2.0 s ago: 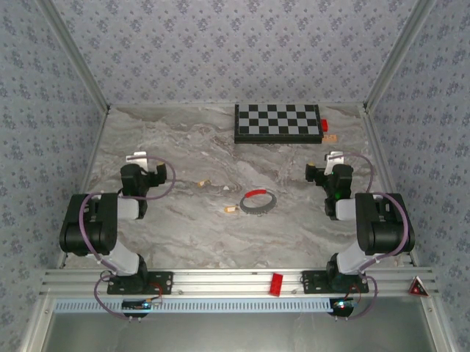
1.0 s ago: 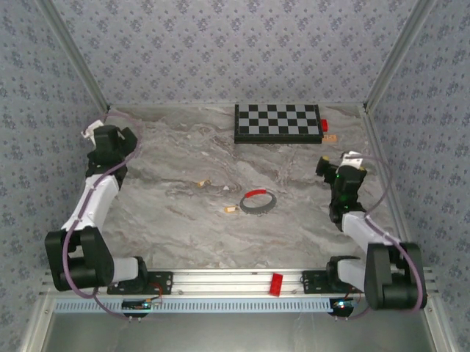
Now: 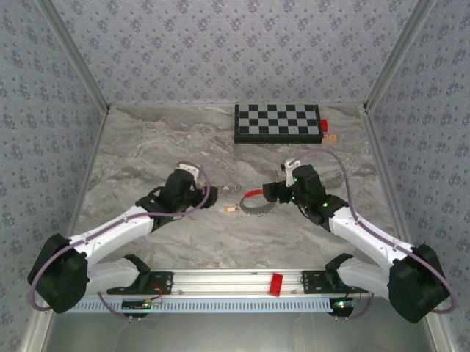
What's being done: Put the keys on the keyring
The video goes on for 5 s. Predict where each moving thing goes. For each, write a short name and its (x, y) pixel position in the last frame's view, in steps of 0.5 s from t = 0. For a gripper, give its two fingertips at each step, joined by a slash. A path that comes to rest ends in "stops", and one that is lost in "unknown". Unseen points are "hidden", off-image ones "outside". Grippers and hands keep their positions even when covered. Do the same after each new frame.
large metal keyring with red grip: (258, 202) (258, 202) hidden hidden hidden hidden (233, 183) (236, 187) (233, 177) (231, 166) (232, 160)
robot's left gripper: (192, 187)/(213, 190) (230, 203)/(238, 208) (244, 208)/(250, 213) (247, 212)/(247, 213) (248, 199)/(248, 199) (247, 181)/(247, 181) (238, 168)/(238, 168) (241, 172)/(241, 172) (241, 168)/(241, 168) (227, 149)/(227, 149) (226, 146)/(226, 146)
robot's right gripper: (266, 186)/(286, 181) (276, 186)/(295, 185) (278, 186)/(296, 187) (278, 186)/(296, 187) (273, 186)/(290, 185) (265, 172)/(280, 167) (257, 173)/(264, 169) (249, 170)/(252, 167) (249, 168)/(251, 165) (253, 163)/(256, 160) (254, 165)/(257, 162)

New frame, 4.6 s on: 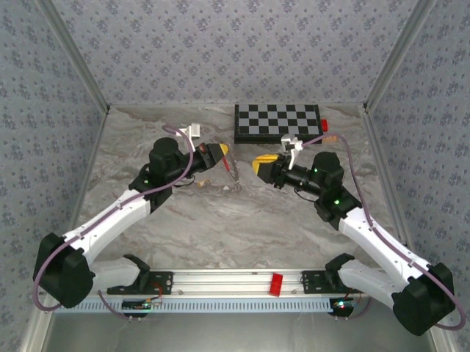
large metal keyring with red grip: (231, 164) (232, 158) (237, 164) (244, 172) (245, 172) (244, 168) (242, 171) (241, 180) (243, 184) (244, 189) (252, 179)
robot's left gripper: (226, 147)/(226, 147) (226, 145)/(226, 145) (230, 148)/(230, 148) (239, 154)/(239, 154) (240, 153)/(240, 153) (240, 154)/(240, 154) (229, 149)/(233, 151) (232, 157)/(236, 162) (239, 166)/(242, 170) (241, 171)/(241, 171) (247, 167)/(247, 167)
robot's right gripper: (253, 163)/(257, 160) (254, 165)/(257, 162) (252, 166)/(256, 163) (248, 156)/(251, 154) (245, 153)/(247, 150) (243, 152)/(243, 152) (249, 158)/(249, 158) (248, 167)/(248, 167) (245, 170)/(245, 170) (245, 170)/(245, 170) (255, 167)/(257, 164)

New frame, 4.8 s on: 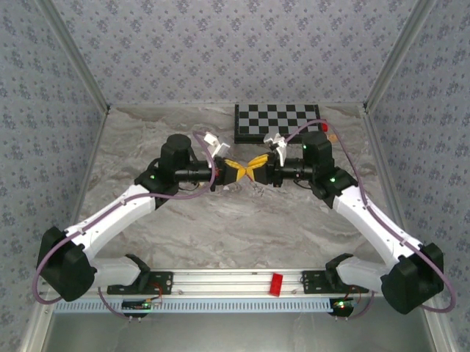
large metal keyring with red grip: (252, 180) (253, 177) (248, 169) (247, 167) (246, 164) (246, 163) (242, 163) (247, 162) (252, 170) (248, 183) (246, 184)
robot's left gripper: (244, 170)/(244, 170) (247, 164)/(247, 164) (244, 153)/(244, 153) (243, 147)/(243, 147) (243, 147)/(243, 147) (244, 148)/(244, 148) (244, 148)/(245, 148) (244, 149)/(245, 150) (237, 155)/(241, 160) (238, 161)/(242, 167) (244, 168)/(247, 172)
robot's right gripper: (247, 170)/(249, 166) (261, 162)/(263, 159) (257, 155)/(258, 153) (254, 151)/(256, 148) (248, 153)/(250, 150) (249, 152)/(250, 149) (248, 151)/(249, 148) (248, 152)/(248, 152) (253, 158)/(253, 158) (251, 175)/(251, 175) (250, 176)/(250, 176)

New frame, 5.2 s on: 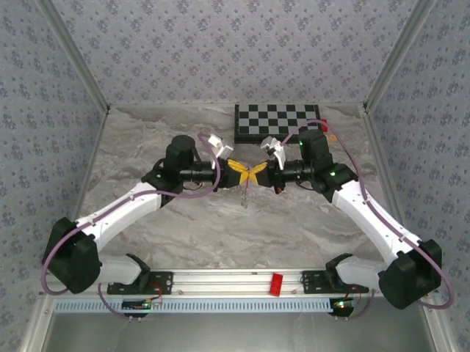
large metal keyring with red grip: (246, 185) (251, 184) (254, 174) (254, 167) (253, 166) (253, 166) (253, 165) (253, 164) (253, 164) (253, 166) (249, 178)
robot's left gripper: (246, 170)/(247, 173) (250, 171)/(250, 171) (254, 159)/(254, 159) (252, 149)/(252, 149) (252, 148)/(252, 148) (252, 149)/(252, 149) (251, 148)/(251, 148) (251, 149)/(251, 149) (250, 147)/(250, 147) (243, 147)/(246, 150) (239, 158)/(242, 163)
robot's right gripper: (250, 176)/(250, 176) (252, 174)/(254, 171) (265, 158)/(268, 155) (257, 155)/(259, 152) (258, 151)/(260, 148) (260, 151)/(262, 148) (258, 150)/(260, 147) (259, 151)/(261, 148) (254, 149)/(254, 149) (256, 151)/(256, 151) (255, 162)/(255, 162)

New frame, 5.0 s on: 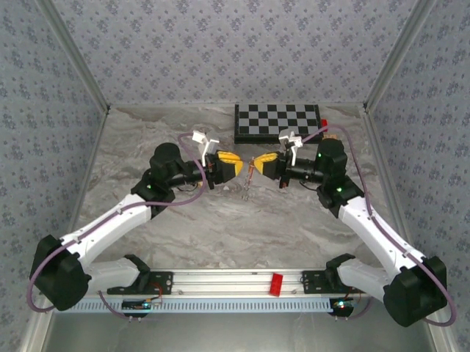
robot's left gripper: (239, 158)/(242, 163) (244, 165)/(246, 169) (247, 168)/(247, 169) (247, 167)/(247, 167) (247, 162)/(247, 162) (248, 163)/(248, 163) (248, 164)/(248, 164) (245, 161)/(245, 161) stops
robot's right gripper: (255, 163)/(255, 163) (251, 169)/(251, 169) (250, 166)/(250, 166) (250, 167)/(250, 167) (262, 163)/(265, 160) (262, 152)/(263, 150) (253, 153)/(253, 152) (249, 155)/(249, 154) stops

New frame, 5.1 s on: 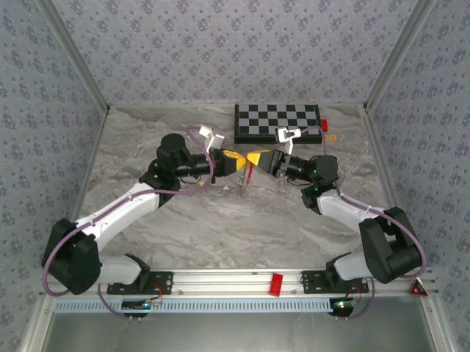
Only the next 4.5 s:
robot's right gripper: (248, 156)/(248, 156) (248, 157)/(247, 157) (248, 157)/(248, 157) (251, 161)/(251, 161) (250, 164)/(250, 164) (250, 165)/(250, 165) (250, 165)/(250, 165) (254, 163)/(254, 162) (258, 160)/(259, 157) (255, 158)/(255, 156)

